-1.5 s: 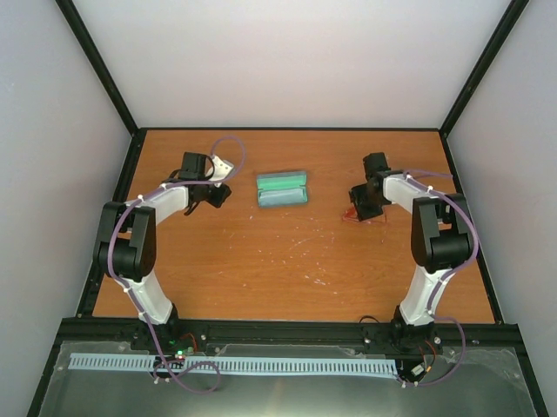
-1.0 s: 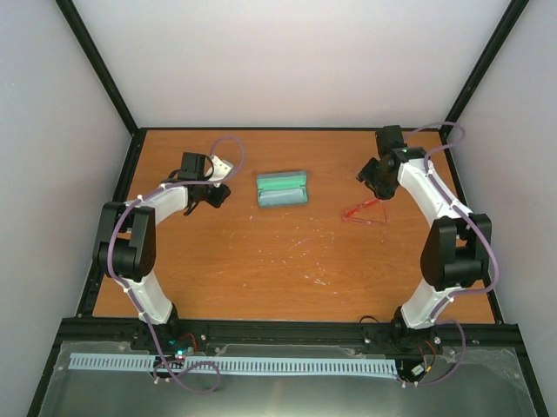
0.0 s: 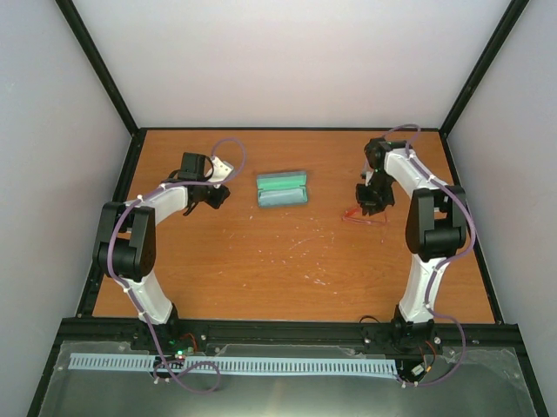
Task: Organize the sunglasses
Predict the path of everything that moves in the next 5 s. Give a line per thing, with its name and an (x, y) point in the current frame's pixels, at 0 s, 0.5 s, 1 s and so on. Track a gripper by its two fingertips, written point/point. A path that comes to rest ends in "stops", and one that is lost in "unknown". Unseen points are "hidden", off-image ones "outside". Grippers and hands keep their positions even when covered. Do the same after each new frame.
red sunglasses: (365, 211) (362, 211) (359, 210) (359, 210) (358, 211) (359, 213) (352, 206) (330, 190) (310, 185) (303, 192) (299, 185)
robot's left gripper: (221, 189)/(228, 194) (220, 194)/(227, 198) (220, 194)/(227, 199) (220, 194)/(227, 199) (220, 195)/(227, 200) (220, 195)/(227, 200) (221, 193)/(228, 198) (260, 163)/(265, 168) (284, 162)/(287, 168) (280, 153)/(284, 159) (293, 154)/(296, 161)
robot's right gripper: (363, 214)/(369, 215) (349, 220)/(354, 221) (342, 207)/(348, 208) (349, 193)/(365, 193) (357, 204)/(373, 199) (355, 211)/(369, 206) (358, 211)/(361, 210) (329, 184)/(331, 184) (307, 185)/(309, 185) (303, 195)/(304, 196) (299, 185)/(299, 185)

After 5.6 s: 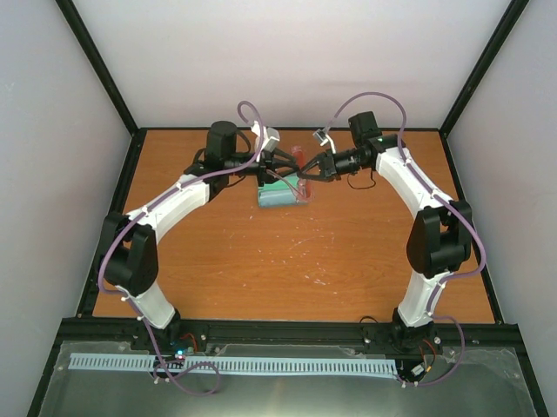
red sunglasses: (299, 175) (313, 177) (311, 164) (292, 172) (290, 180) (300, 178) (306, 184) (310, 190) (311, 191) (302, 190) (296, 189)
robot's left gripper: (297, 162)/(299, 169) (246, 143)/(250, 146) (270, 159)/(273, 165) (281, 171)/(283, 177) (283, 168)/(285, 174) (236, 142)/(241, 146) (239, 161)/(244, 163) (252, 164)/(257, 167) (264, 185)/(269, 186) (264, 186)/(269, 188) (267, 189)/(272, 191)
robot's right gripper: (298, 175)/(299, 175) (313, 178)/(314, 178) (310, 166)/(311, 166) (290, 173)/(291, 174) (288, 181)/(289, 181) (298, 179)/(299, 180) (304, 180)/(305, 181) (310, 195)/(311, 197) (312, 189)/(314, 190) (300, 191)/(302, 192) (294, 187)/(295, 188)

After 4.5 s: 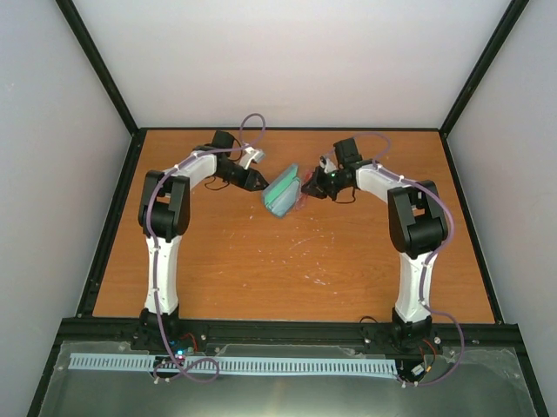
red sunglasses: (303, 190) (296, 189) (291, 189) (291, 191) (290, 192) (292, 194) stops
robot's left gripper: (264, 186)/(269, 188) (267, 189)/(271, 191) (268, 189)/(273, 190) (269, 189)/(273, 190) (269, 189)/(273, 190) (269, 188)/(273, 190) (269, 188)/(273, 190) (269, 191)/(273, 192) (268, 191)/(273, 192) (269, 185)/(274, 187) (275, 178)/(279, 180)
robot's right gripper: (301, 190)/(303, 191) (295, 187)/(296, 188) (287, 189)/(288, 191) (287, 192)/(289, 193) (286, 190)/(292, 196) (288, 192)/(296, 198) (288, 186)/(297, 193) (292, 191)/(301, 197) (296, 193)/(299, 194) (299, 196)/(305, 200) (312, 196)/(313, 196)

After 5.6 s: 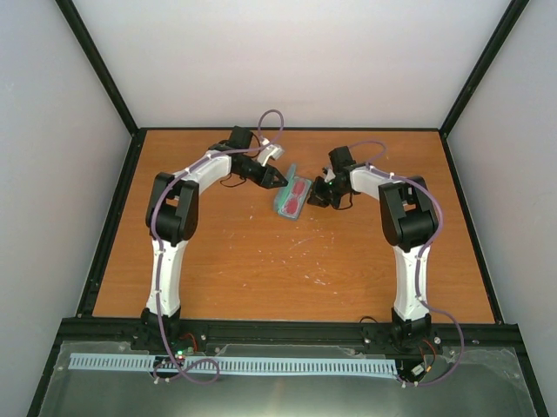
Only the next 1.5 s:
robot's left gripper: (284, 183)/(288, 185) (286, 184)/(290, 186) (296, 189)/(300, 192) (294, 189)/(301, 193)

